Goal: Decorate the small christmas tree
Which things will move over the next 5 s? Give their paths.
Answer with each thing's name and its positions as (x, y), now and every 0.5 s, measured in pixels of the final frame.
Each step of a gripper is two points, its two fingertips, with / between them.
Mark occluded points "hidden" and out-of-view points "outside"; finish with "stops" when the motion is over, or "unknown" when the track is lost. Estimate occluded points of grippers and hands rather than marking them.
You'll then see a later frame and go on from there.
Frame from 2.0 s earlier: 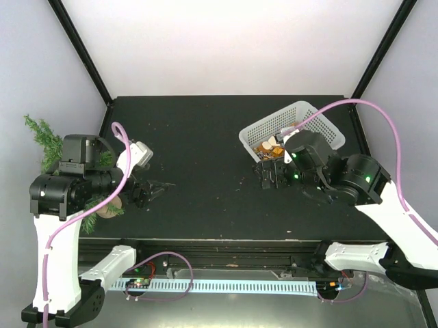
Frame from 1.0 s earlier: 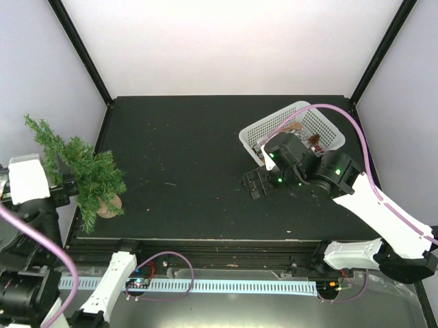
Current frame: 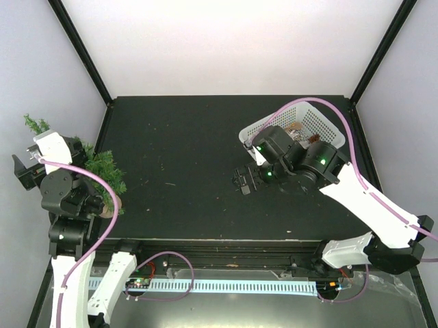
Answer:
small green christmas tree: (85, 175) (84, 175) (84, 170) (102, 161) (146, 141) (171, 109) (183, 94) (187, 101) (189, 98) stops
robot's left gripper: (16, 155)/(56, 135) (24, 139)/(57, 121) (39, 123)/(40, 123) (66, 108)/(67, 107) (136, 88)/(137, 88) (169, 56)/(169, 56) (182, 45)/(183, 45) (182, 54)/(185, 59) (146, 48)/(154, 58) (140, 90)/(148, 99) (141, 133)/(147, 138)
robot's right gripper: (234, 182)/(261, 171) (221, 180)/(249, 169) (224, 185)/(251, 174) (229, 190)/(256, 181) (234, 184)/(262, 178) (240, 187)/(269, 186) (239, 188)/(268, 188) (238, 191)/(267, 191) (238, 190)/(267, 188) (261, 149)/(286, 152) (275, 153)/(286, 156)

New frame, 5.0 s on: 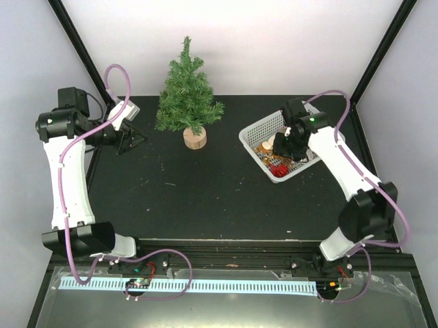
white plastic basket of ornaments: (292, 141) (292, 141) (292, 141) (296, 145) (304, 150) (306, 151) (296, 165) (296, 184) stops
string lights with clear battery box: hidden (301, 140) hidden (305, 149) (308, 151) hidden hidden (297, 174) stops
robot's left gripper: (142, 133)/(147, 138) (150, 136)/(154, 139) (158, 141)/(162, 144) (160, 145)/(163, 148) (158, 146)/(162, 149) stops
robot's right gripper: (274, 153)/(286, 156) (288, 135)/(298, 141) (272, 164)/(283, 168) (291, 168)/(302, 172) (320, 165)/(331, 170) (278, 164)/(289, 167) (280, 197)/(292, 199) (290, 210)/(304, 213) (288, 175)/(301, 180) (288, 181)/(300, 186) (298, 184)/(298, 184)

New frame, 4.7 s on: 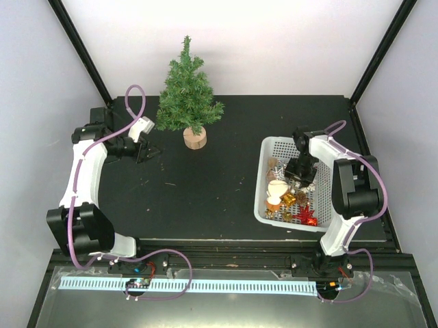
string lights with clear battery box: (297, 177) (301, 174) (304, 168) (275, 146) (275, 126) (272, 125) (266, 129) (258, 138) (254, 143) stops
small gold sprig ornament: hidden hidden (301, 175) (253, 163) (220, 166) (214, 168) stops
robot's left gripper: (159, 148)/(163, 151) (159, 148)/(163, 151) (155, 129)/(162, 139) (188, 139)/(192, 157) (217, 128)/(219, 147) (246, 104)/(248, 121) (260, 108)/(260, 113) (260, 109)/(260, 116) (260, 108)/(258, 119) (260, 107)/(259, 119) (258, 109)/(256, 123)
robot's right gripper: (288, 182)/(299, 187) (299, 183)/(299, 183) (303, 148)/(303, 148) (295, 88)/(295, 88) (273, 73)/(273, 73) (265, 75)/(265, 75) (258, 77)/(258, 77) (254, 85)/(254, 85) (252, 86)/(252, 86) stops

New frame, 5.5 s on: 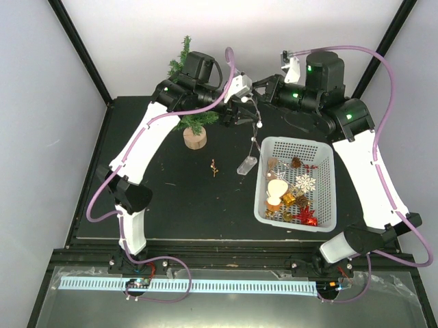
string lights with clear battery box: (251, 146) (254, 140) (252, 145) (251, 145) (253, 139) (251, 148) (229, 146) (210, 141) (198, 142) (197, 165) (191, 154)
robot's left gripper: (257, 105)/(258, 121) (255, 102)/(257, 118) (249, 96)/(254, 112) (252, 105)/(254, 122) (257, 113)/(256, 125) (257, 123)/(257, 124) (225, 108)/(225, 108) (198, 101)/(198, 101) (172, 105)/(172, 105) (165, 112)/(165, 112) (165, 109)/(165, 109)
robot's right gripper: (250, 87)/(250, 87) (250, 87)/(250, 87) (251, 89)/(251, 89) (251, 89)/(251, 89) (251, 88)/(251, 88) (251, 89)/(251, 89) (240, 93)/(249, 97) (243, 106)/(255, 109) (242, 133)/(257, 136) (244, 151)/(259, 153) (240, 186)/(254, 181)

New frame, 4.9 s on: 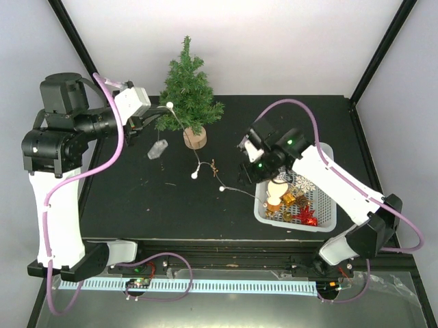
string lights with clear battery box: (190, 156) (194, 143) (192, 151) (187, 145) (179, 130) (172, 115) (176, 111) (173, 79) (176, 45) (182, 35) (186, 45)
robot's left gripper: (165, 110)/(165, 110) (167, 104)/(167, 104) (165, 99)/(165, 99) (163, 98)/(163, 98) (144, 86)/(144, 86) (143, 78)/(143, 78) (143, 70)/(143, 70) (124, 36)/(124, 36) (120, 18)/(120, 18) (120, 16)/(120, 16) (129, 30)/(129, 30)
robot's right gripper: (240, 181)/(254, 177) (241, 189)/(255, 183) (236, 190)/(250, 183) (235, 191)/(248, 184) (248, 191)/(248, 191) (229, 125)/(229, 125) (217, 102)/(217, 102) (236, 29)/(236, 29) outside outside (270, 7)/(270, 7)

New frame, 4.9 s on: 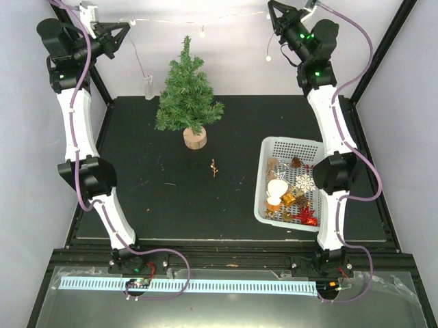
string lights with clear battery box: (186, 42) (184, 58) (180, 77) (180, 90) (187, 98) (192, 100) (195, 102) (189, 114) (185, 118) stops
robot's left gripper: (128, 26)/(128, 26) (132, 43)/(132, 43) (131, 63)/(131, 63) (137, 82)/(137, 82) (151, 94)/(151, 94) (165, 95)/(165, 95) (164, 96)/(166, 96) (153, 93)/(162, 95) (152, 84)/(161, 95) (195, 122)/(194, 133) (207, 127)/(206, 141)
robot's right gripper: (272, 3)/(272, 3) (261, 27)/(261, 27) (246, 54)/(246, 54) (244, 68)/(244, 68) (245, 71)/(245, 71) (247, 73)/(247, 73) (247, 65)/(247, 65) (223, 96)/(223, 96) (205, 106)/(205, 106) (194, 101)/(194, 101) (191, 100)/(191, 100)

